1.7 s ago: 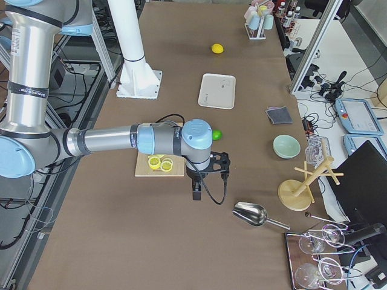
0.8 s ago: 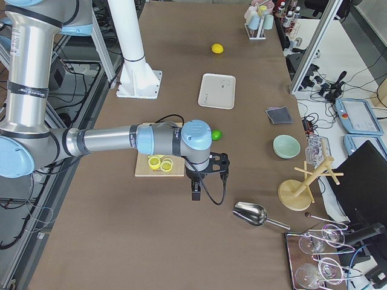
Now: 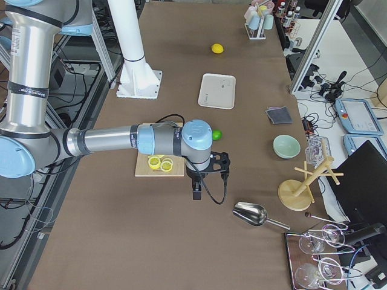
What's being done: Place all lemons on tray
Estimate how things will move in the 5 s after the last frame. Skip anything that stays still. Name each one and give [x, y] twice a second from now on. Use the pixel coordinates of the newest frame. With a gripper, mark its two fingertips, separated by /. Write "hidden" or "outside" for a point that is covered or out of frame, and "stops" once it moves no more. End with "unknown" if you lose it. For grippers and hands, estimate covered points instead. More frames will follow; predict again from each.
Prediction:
green lemon: [216, 135] [216, 135] [216, 135] [216, 135] [216, 135] [216, 135] [216, 135] [215, 135] [215, 135] [217, 129] [219, 119]
robot's left gripper: outside outside outside outside outside outside/[226, 3] [227, 6]/[226, 9] [227, 6]/[227, 10] [228, 6]/[227, 10] [229, 13]/[228, 16] [229, 29]/[229, 33]
robot's right gripper: [198, 175]/[197, 196] [199, 173]/[199, 194] [204, 166]/[206, 187] [208, 155]/[212, 176] [214, 141]/[220, 159] [221, 124]/[227, 139] [218, 121]/[223, 135] [216, 126]/[220, 139] [215, 129]/[218, 138] [217, 125]/[219, 133] [221, 113]/[223, 121]

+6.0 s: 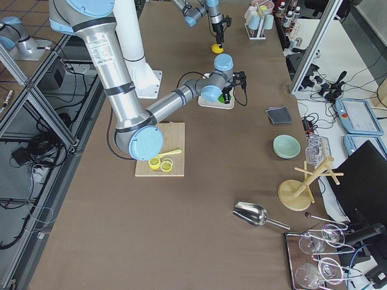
green lemon: [224, 98] [223, 96] [223, 93] [221, 90] [217, 94] [215, 97] [216, 95] [216, 95] [216, 96] hidden hidden
yellow lemon: [217, 48] [217, 48] [217, 48] hidden hidden [222, 52] hidden hidden hidden [215, 77] [215, 77]
robot's left gripper: [222, 43]/[220, 48] [220, 43]/[218, 48] [217, 46]/[215, 52] [217, 48]/[216, 52] [219, 48]/[217, 52] [221, 53]/[221, 56] [216, 68]/[216, 72] [215, 77]/[215, 81] [219, 68]/[219, 74] [235, 36]/[234, 42] [241, 6]/[238, 13]
robot's right gripper: [225, 94]/[226, 102] [224, 88]/[225, 96] [224, 88]/[225, 96] [222, 85]/[223, 93] [216, 90]/[217, 97] [216, 94]/[217, 101] [219, 86]/[220, 98] [225, 84]/[225, 97] [232, 86]/[232, 99] [238, 104]/[241, 119] [240, 127]/[241, 145]

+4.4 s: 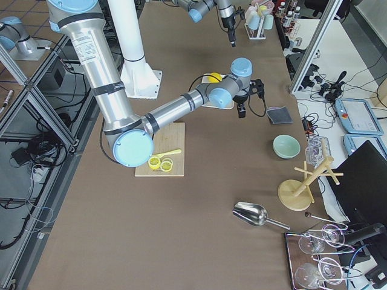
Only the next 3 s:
robot's left gripper: [234, 40]/[233, 46] [241, 9]/[239, 15] outside outside outside stops
robot's right gripper: [237, 102]/[240, 117] [240, 124]/[241, 142] [232, 157]/[234, 176] [217, 182]/[219, 204] [200, 187]/[200, 209] stops

